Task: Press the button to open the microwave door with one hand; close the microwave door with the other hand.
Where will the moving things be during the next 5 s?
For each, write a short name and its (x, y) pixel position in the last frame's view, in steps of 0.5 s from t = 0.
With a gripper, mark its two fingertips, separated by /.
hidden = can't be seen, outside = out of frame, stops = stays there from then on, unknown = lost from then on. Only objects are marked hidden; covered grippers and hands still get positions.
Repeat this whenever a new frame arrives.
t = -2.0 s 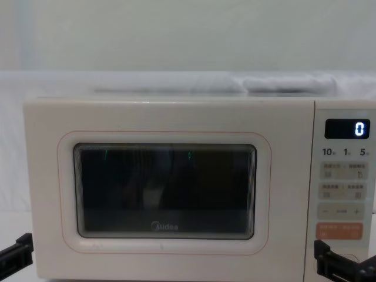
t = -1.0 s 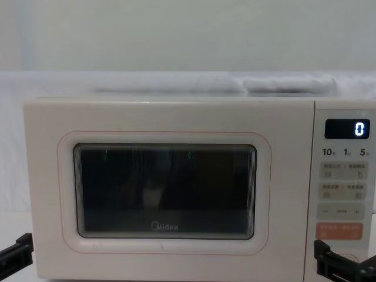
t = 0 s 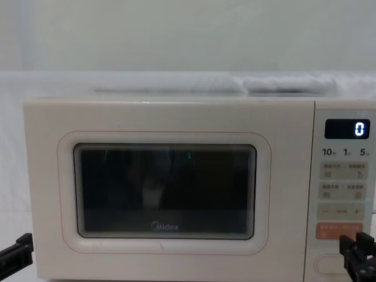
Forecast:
right gripper: (344, 243)/(361, 240) (347, 240)/(358, 238) (349, 239)/(357, 238) (349, 246)/(356, 245) (345, 258)/(352, 257) (337, 270)/(344, 268) (338, 270)/(345, 269) (335, 269)/(341, 268) (330, 268)/(337, 267) (329, 266)/(336, 265) (328, 264)/(335, 263)

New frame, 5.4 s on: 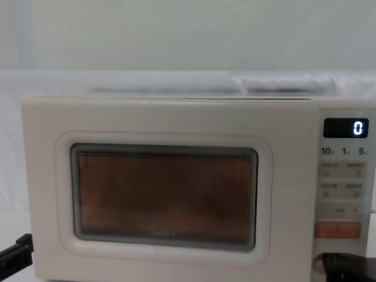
cream microwave door: (170, 195) (100, 200) (30, 205) (44, 208) (54, 208) stops
right gripper: (327, 262)/(334, 261) (333, 260)/(340, 259) (340, 258)/(347, 257) (354, 257)/(361, 256) outside outside outside outside outside outside outside

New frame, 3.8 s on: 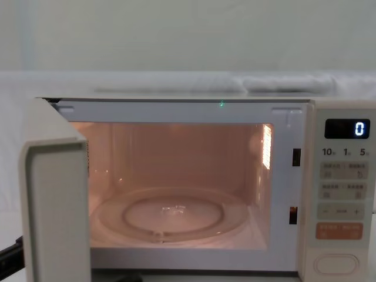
cream microwave door: (54, 208) (54, 208) (54, 208) (54, 208) (54, 208) (54, 208) (54, 208) (54, 208) (54, 208) (54, 208) (72, 208)
left gripper: (28, 241)/(0, 235) (28, 241)/(0, 235) (28, 241)/(0, 235) (23, 241)/(0, 236) (16, 241)/(0, 237) (10, 241)/(0, 238) outside outside outside outside (27, 175)/(26, 173)

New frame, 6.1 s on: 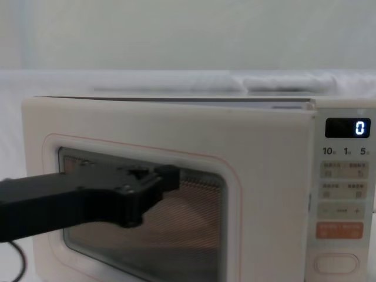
cream microwave door: (169, 210) (174, 207) (177, 205) (177, 202) (176, 199) (174, 195) (172, 192) (170, 191) stops
left gripper: (175, 178)/(168, 175) (224, 162)/(217, 159) (259, 135)/(252, 132) (277, 130)/(270, 127) (291, 131)/(285, 129) (296, 127)/(289, 126) (293, 122)/(286, 121) (291, 118)/(284, 117) (288, 116)/(281, 115) (286, 114)/(279, 112) (292, 115)/(284, 114)

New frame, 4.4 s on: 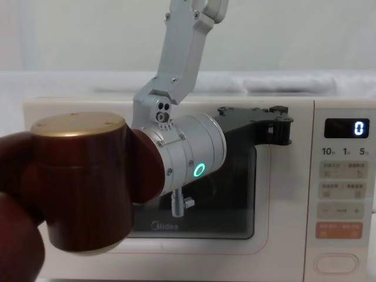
left gripper: (285, 113)/(278, 112) (291, 115)/(284, 114) (237, 147)/(229, 145) (129, 170)/(121, 168) (18, 177)/(10, 175) outside outside outside outside outside (2, 239)/(0, 238)

